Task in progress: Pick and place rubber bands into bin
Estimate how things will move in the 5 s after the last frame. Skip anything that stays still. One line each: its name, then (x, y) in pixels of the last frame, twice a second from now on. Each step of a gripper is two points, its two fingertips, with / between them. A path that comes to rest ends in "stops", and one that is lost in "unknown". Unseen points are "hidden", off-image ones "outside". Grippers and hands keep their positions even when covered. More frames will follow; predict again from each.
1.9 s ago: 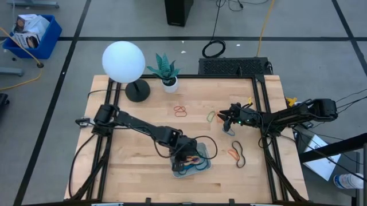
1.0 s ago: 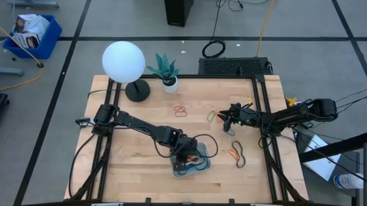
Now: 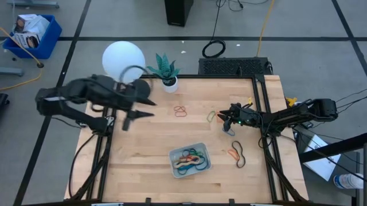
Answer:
robot's left gripper: (156, 104)/(155, 114) (146, 108)/(145, 116) (145, 116)/(144, 123) stops
robot's right gripper: (217, 114)/(219, 112) (217, 114)/(219, 112) (217, 114)/(219, 112) (217, 114)/(219, 112) (213, 120)/(214, 117) (224, 132)/(225, 128) (229, 143)/(229, 138) (228, 148)/(226, 144) (230, 149)/(228, 145) (230, 153)/(228, 149) (231, 151)/(230, 150)

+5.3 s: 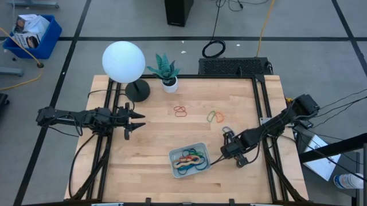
orange rubber band: hidden (217, 134) (214, 129) (203, 130) (189, 140) (185, 154) (185, 157) (189, 158) (190, 158) (191, 156) (193, 155)
robot's right gripper: (230, 151)/(230, 151) (221, 138)/(221, 138) (211, 122)/(211, 122) (201, 121)/(201, 121) (187, 138)/(187, 138) (187, 151)/(187, 151) (188, 155)/(188, 155) (194, 152)/(194, 152) (195, 153)/(195, 151) (195, 154)/(194, 150) (198, 147)/(197, 141)

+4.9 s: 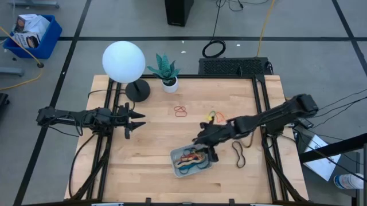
robot's right gripper: (196, 151)/(194, 145) (222, 139)/(223, 134) (235, 138)/(239, 134) (236, 146)/(240, 143) (235, 147)/(239, 143) (235, 147)/(239, 144) (230, 147)/(234, 144) (229, 148)/(233, 145) (225, 150)/(228, 146) (228, 148)/(230, 146) (228, 146)/(229, 145)

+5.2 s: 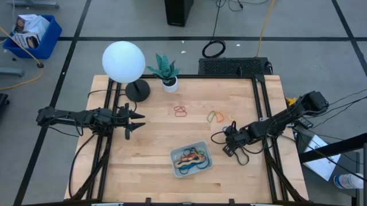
black rubber band: (240, 153) (232, 149) (219, 134) (214, 125) (200, 135) (190, 145) (190, 153) (193, 156) (195, 156) stops
robot's right gripper: (228, 146)/(228, 146) (223, 146)/(223, 146) (214, 129)/(214, 129) (223, 109)/(223, 109) (199, 134)/(199, 134) (187, 149)/(187, 149) (190, 155)/(190, 155) (195, 157)/(195, 157) (195, 158)/(195, 155) (201, 140)/(201, 135) (214, 137)/(213, 131)

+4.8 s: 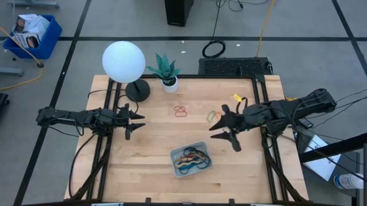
blue rubber band: (228, 131) hidden hidden (228, 131) (228, 131) (228, 131) (228, 131) (223, 126) (216, 119) (208, 112) (199, 129)
robot's right gripper: (211, 136)/(209, 130) (221, 128)/(222, 124) (228, 127)/(230, 123) (228, 126)/(231, 123) (228, 126)/(231, 123) (228, 126)/(231, 124) (231, 131)/(233, 130) (231, 130)/(231, 130) (212, 120)/(212, 120) (208, 108)/(208, 108) (194, 131)/(194, 131)

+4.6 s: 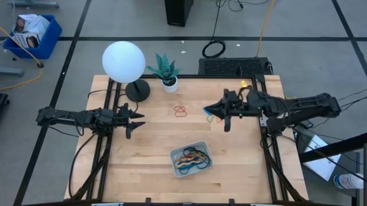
blue rubber band: (207, 111) (197, 133) (189, 152) (192, 156) stops
robot's right gripper: (205, 109)/(205, 109) (193, 137)/(193, 137) (194, 151)/(194, 151) (195, 152)/(195, 152) (195, 153)/(195, 150) (196, 141)/(196, 136) (209, 121)/(209, 116) (213, 112)/(214, 107) (218, 115)/(223, 110) (214, 120)/(218, 116) (218, 110)/(221, 107)

